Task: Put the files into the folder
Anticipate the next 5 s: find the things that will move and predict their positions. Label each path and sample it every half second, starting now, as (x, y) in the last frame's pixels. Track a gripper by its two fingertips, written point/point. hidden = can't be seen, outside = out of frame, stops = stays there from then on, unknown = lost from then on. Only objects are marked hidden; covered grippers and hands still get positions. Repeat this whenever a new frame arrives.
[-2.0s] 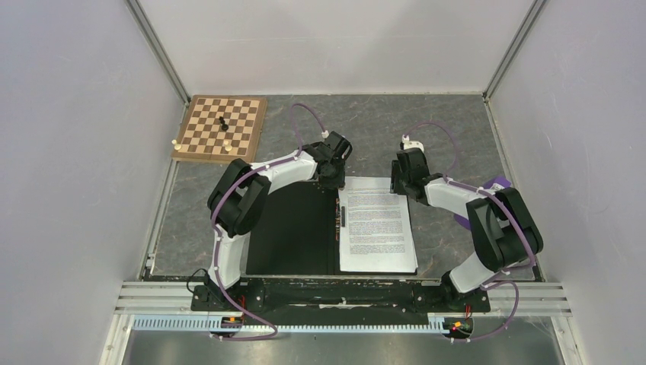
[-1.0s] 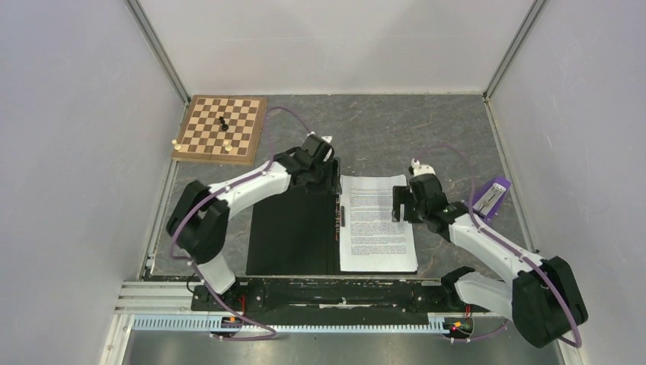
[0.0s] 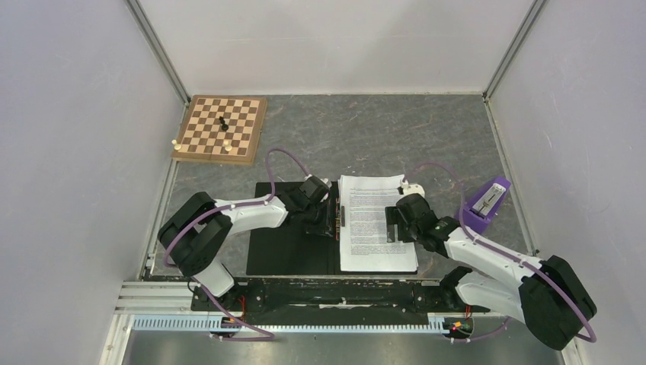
robot's left gripper: (332, 233)/(332, 233) (333, 233)/(333, 233) (333, 233)/(333, 233) (333, 233)/(333, 233) (333, 233)/(333, 233) (333, 233)/(333, 233) (332, 232)/(332, 232) (326, 219)/(326, 219) (321, 218)/(321, 218) (318, 217)/(318, 217) (308, 214)/(308, 214)
robot's right gripper: (387, 233)/(410, 231) (386, 234)/(412, 230) (386, 230)/(412, 227) (386, 234)/(412, 231) (385, 235)/(411, 232) (383, 236)/(409, 233) (386, 219)/(415, 217) (383, 197)/(411, 196) (378, 192)/(405, 191) (383, 187)/(410, 187) (353, 209)/(368, 205)

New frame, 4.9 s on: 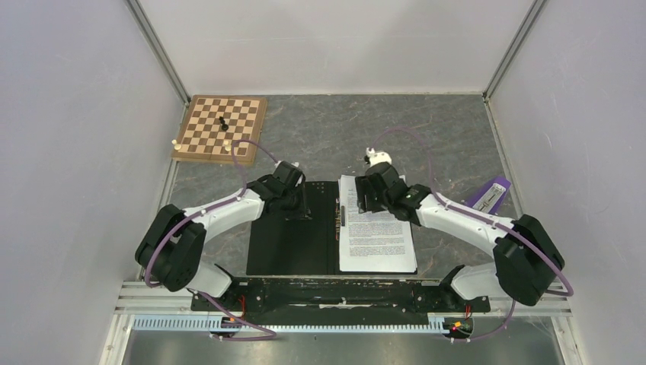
teal folder with black interior: (333, 227) (333, 227) (333, 227) (335, 227) (335, 227) (342, 212) (347, 207) stops
stack of white printed papers: (376, 223) (376, 223) (376, 223) (377, 223) (378, 223) (384, 204) (388, 198) stops
robot's left gripper: (310, 216)/(310, 216) (305, 215)/(305, 215) (305, 214)/(305, 214) (306, 217)/(306, 217) (308, 214)/(308, 214) (312, 211)/(312, 211) (301, 208)/(301, 208) (287, 217)/(288, 217) (283, 223)/(284, 223) stops
robot's right gripper: (359, 202)/(376, 199) (343, 217)/(354, 215) (342, 218)/(346, 217) (343, 221)/(345, 220) (345, 226)/(347, 226) (352, 209)/(355, 209) (359, 204)/(363, 203) (355, 189)/(363, 186) (345, 189)/(349, 186) (344, 190)/(348, 188) (344, 192)/(346, 190)

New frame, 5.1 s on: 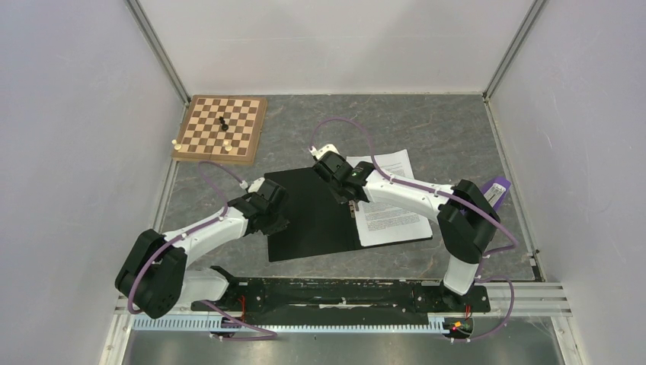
robot's left gripper: (282, 227)/(283, 226) (282, 227)/(282, 227) (282, 227)/(282, 226) (282, 227)/(282, 226) (282, 226)/(282, 225) (283, 224)/(284, 224) (284, 224)/(284, 224) (283, 225)/(287, 222) (283, 215)/(294, 210) (279, 215)/(291, 209) (277, 213)/(288, 207)
robot's right gripper: (344, 192)/(346, 191) (351, 200)/(352, 199) (352, 207)/(353, 207) (352, 211)/(352, 211) (351, 211)/(351, 211) (348, 208)/(349, 208) (345, 216)/(345, 216) (343, 199)/(351, 196) (346, 199)/(351, 197) stops

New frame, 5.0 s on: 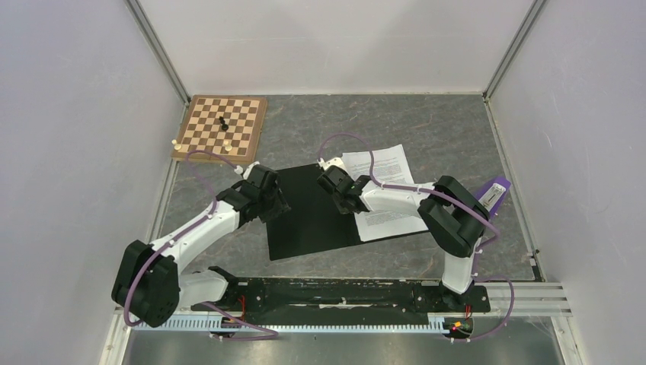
teal folder with black interior: (344, 203) (341, 203) (340, 199) (347, 191) (351, 185) (356, 180) (354, 180) (353, 187) (352, 201) (345, 207) (347, 206)
stack of white printed papers: (386, 193) (380, 187) (380, 181) (386, 175) (390, 169) (394, 164) (393, 164) (396, 177) (390, 195) (378, 203) (376, 205)
robot's left gripper: (277, 213)/(288, 207) (272, 210)/(284, 203) (265, 216)/(281, 205) (270, 223)/(286, 211) (279, 217)/(292, 206) (284, 215)/(296, 205) (285, 217)/(297, 206) (291, 207)/(301, 196) (291, 196)/(302, 186) (283, 190)/(297, 181) (283, 184)/(298, 176)
robot's right gripper: (347, 204)/(351, 202) (350, 202)/(351, 201) (350, 196)/(351, 195) (356, 187)/(356, 187) (359, 178)/(360, 178) (364, 173)/(365, 173) (365, 170)/(365, 170) (364, 173)/(365, 173) (357, 204)/(357, 203) (340, 213)/(345, 212) (325, 215)/(334, 214)

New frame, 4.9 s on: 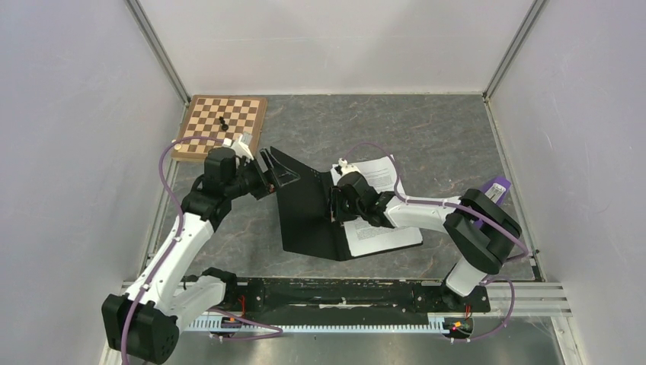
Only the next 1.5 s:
teal folder with black interior: (344, 207) (365, 205) (370, 202) (374, 208)
robot's left gripper: (283, 185)/(298, 176) (322, 172)/(339, 168) (363, 165)/(378, 164) (364, 171)/(380, 169)
robot's right gripper: (325, 215)/(334, 214) (360, 178)/(381, 180) (399, 170)/(426, 174) (404, 173)/(434, 177)

